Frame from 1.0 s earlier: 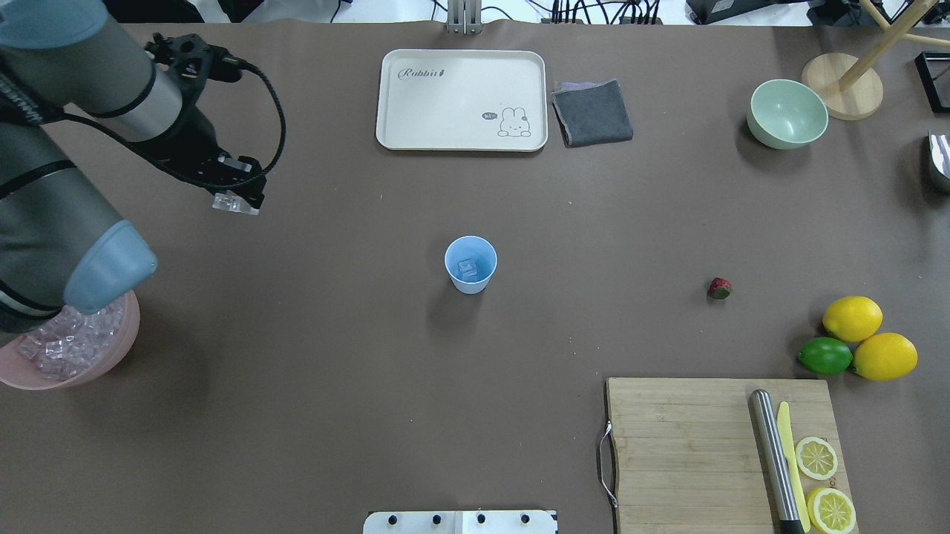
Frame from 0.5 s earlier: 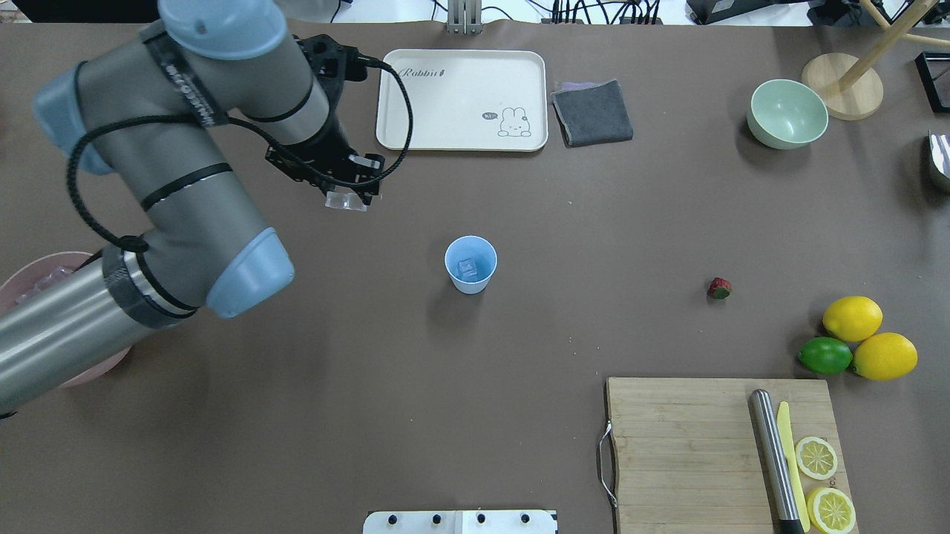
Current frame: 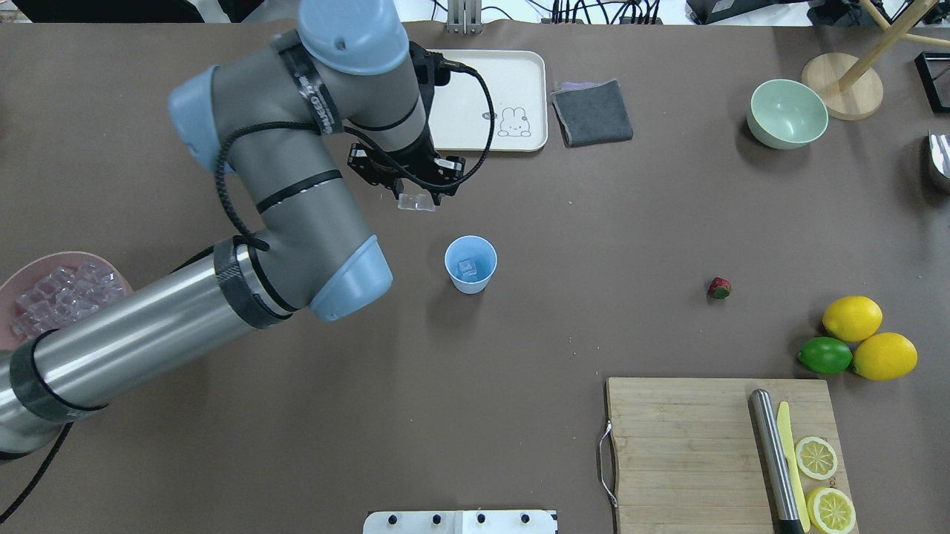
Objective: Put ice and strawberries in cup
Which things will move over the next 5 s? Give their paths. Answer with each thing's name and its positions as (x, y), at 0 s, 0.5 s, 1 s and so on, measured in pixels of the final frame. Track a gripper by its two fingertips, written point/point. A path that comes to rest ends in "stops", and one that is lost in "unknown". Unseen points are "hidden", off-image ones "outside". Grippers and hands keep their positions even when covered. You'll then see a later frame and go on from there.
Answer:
clear ice cube: (417, 200) (455, 230) (469, 255) (471, 265) stops
robot's left gripper: (416, 198)/(448, 203) (444, 226)/(475, 230) (448, 242)/(479, 247) (450, 246)/(488, 251) (426, 242)/(474, 248) (316, 205)/(367, 214) (228, 182)/(282, 193) (209, 184)/(266, 194) stops
robot's right gripper: outside outside outside outside outside (850, 171)/(907, 181) (691, 228)/(747, 234) (688, 257)/(741, 260) (698, 269)/(741, 272) (698, 280)/(737, 281) (705, 284)/(723, 284)

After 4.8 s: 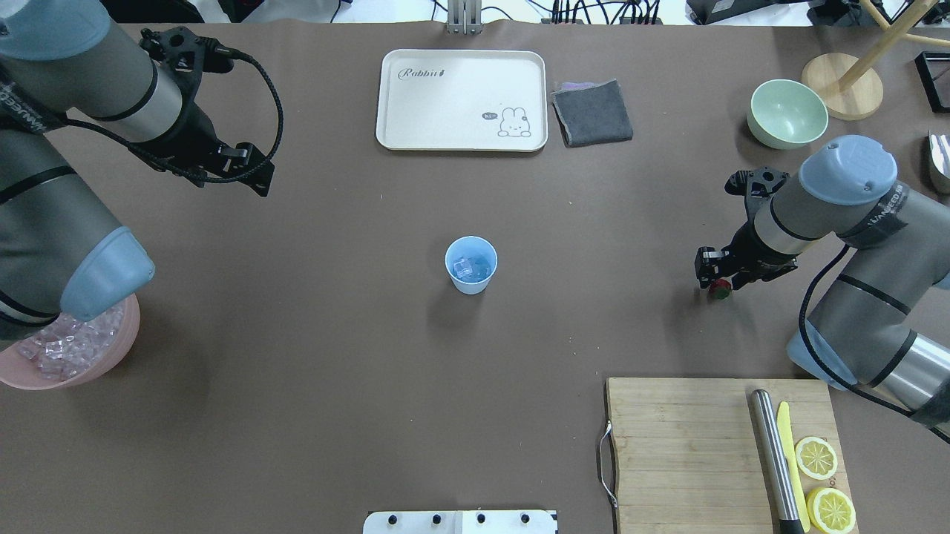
red strawberry: (720, 288) (704, 282) (613, 269) (523, 256) (469, 252) (470, 264) (469, 274) stops
robot's left gripper: (207, 181)/(265, 190) (199, 177)/(256, 186) (146, 156)/(204, 170) (102, 145)/(160, 162) (100, 142)/(159, 159) (99, 142)/(160, 159) (84, 141)/(146, 158) outside/(13, 124) outside outside outside
robot's right gripper: (700, 283)/(732, 284) (694, 279)/(712, 279) (608, 254)/(626, 256) (503, 247)/(522, 250) (458, 245)/(478, 248) (454, 246)/(484, 251) (467, 232)/(525, 242) (642, 172)/(700, 178) (896, 146)/outside outside outside

